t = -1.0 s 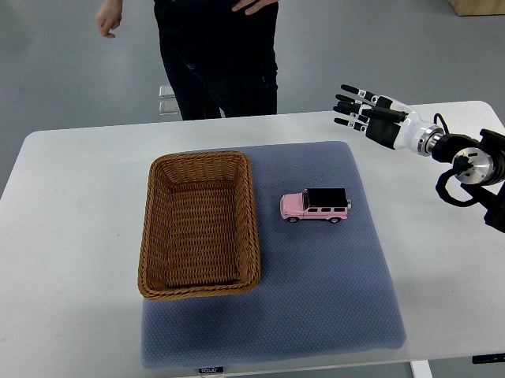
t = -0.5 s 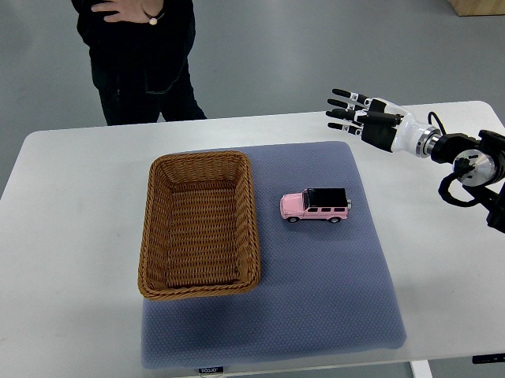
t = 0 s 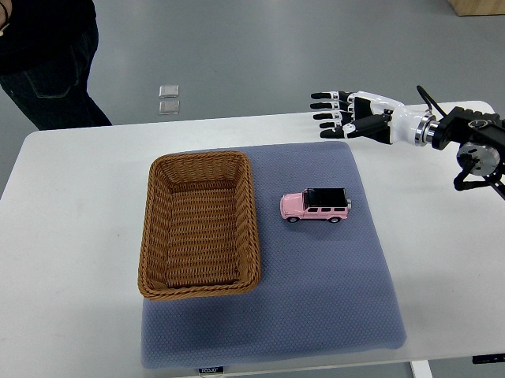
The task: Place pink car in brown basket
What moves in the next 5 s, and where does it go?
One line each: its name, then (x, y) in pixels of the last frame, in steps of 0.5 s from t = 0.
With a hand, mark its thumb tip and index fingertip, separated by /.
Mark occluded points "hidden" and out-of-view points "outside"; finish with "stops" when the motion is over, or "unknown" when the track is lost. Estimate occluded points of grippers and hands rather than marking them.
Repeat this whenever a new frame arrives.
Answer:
pink toy car: (316, 206) (316, 206) (316, 206) (316, 206) (316, 205) (309, 192) (302, 179) (277, 171) (217, 187) (193, 209) (200, 216)
black and white robot hand: (345, 131)/(320, 135) (322, 185)/(303, 150) (337, 202)/(297, 169) (324, 221)/(287, 183) (325, 221)/(290, 183) (318, 207)/(286, 173) (311, 192)/(282, 163) (290, 183)/(259, 158) (233, 197)/(200, 170) (208, 216)/(171, 189) (249, 190)/(211, 172)

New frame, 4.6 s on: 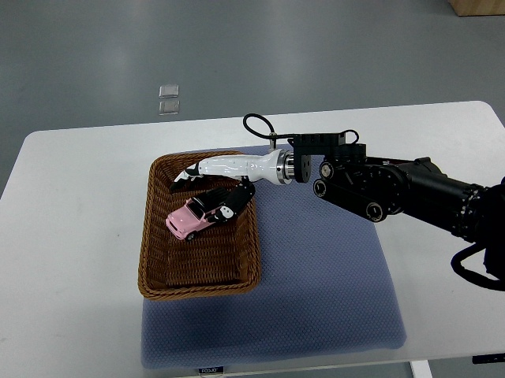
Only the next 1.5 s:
black and white robot hand: (211, 219)/(171, 190) (258, 183)/(221, 168) (304, 146)/(271, 146) (341, 117)/(311, 128)

